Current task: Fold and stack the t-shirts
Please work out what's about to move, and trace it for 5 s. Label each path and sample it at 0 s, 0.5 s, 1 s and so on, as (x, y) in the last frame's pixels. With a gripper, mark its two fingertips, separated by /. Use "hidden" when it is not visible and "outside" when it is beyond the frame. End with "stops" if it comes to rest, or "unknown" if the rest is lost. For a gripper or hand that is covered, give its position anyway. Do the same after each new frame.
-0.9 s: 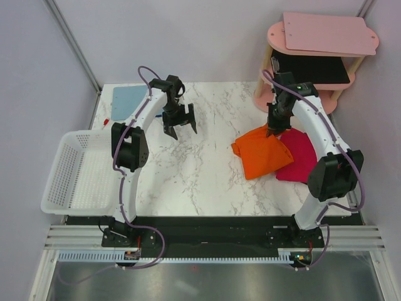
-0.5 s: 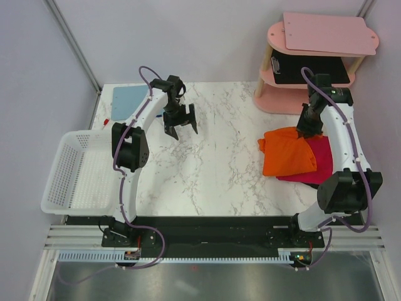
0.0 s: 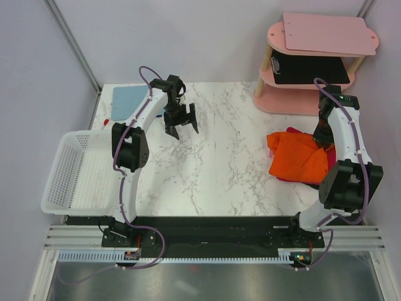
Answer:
orange t-shirt: (300, 157) (304, 156) (306, 154) (307, 154) (307, 154) (312, 155) (315, 157) (328, 162) (340, 167) stops
magenta t-shirt: (305, 157) (307, 157) (308, 157) (308, 157) (308, 157) (310, 157) (313, 159) (323, 162) (333, 166) stops
light pink t-shirt: (297, 157) (297, 157) (300, 158) (300, 158) (300, 158) (302, 159) (305, 160) (312, 163) (320, 166) hidden hidden
robot's right gripper: (324, 150)/(324, 150) (330, 150)/(330, 150) (327, 146)/(345, 151) (313, 119)/(336, 127) (271, 139)/(271, 139) (272, 161)/(272, 161) (282, 170)/(282, 170) (304, 179)/(304, 179) (304, 170)/(308, 171) (272, 142)/(287, 143) (236, 132)/(254, 131)

